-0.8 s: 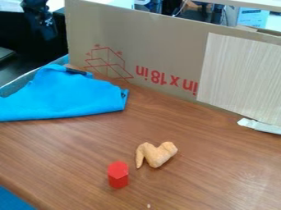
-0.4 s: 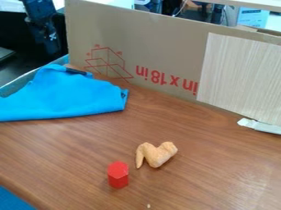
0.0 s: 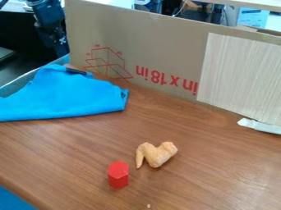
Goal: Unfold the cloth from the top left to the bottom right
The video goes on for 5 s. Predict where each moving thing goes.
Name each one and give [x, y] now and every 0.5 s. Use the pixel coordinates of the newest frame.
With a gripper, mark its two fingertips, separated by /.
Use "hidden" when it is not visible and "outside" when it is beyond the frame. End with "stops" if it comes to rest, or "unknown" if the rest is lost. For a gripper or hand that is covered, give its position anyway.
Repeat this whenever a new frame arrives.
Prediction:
blue cloth: [61, 96] [61, 96] [61, 96] [61, 97] [61, 94] [62, 100] [62, 105] [62, 110] [55, 116] [52, 120] [51, 119]
black robot gripper: [64, 56]/[51, 51] [74, 61]/[61, 56] [79, 71]/[66, 65] [77, 75]/[71, 72] [75, 68]/[71, 66] [63, 91]/[62, 88] [52, 113]/[54, 111] [41, 135]/[45, 133] [36, 148]/[41, 145] [38, 159]/[42, 156] [37, 145]/[43, 135]

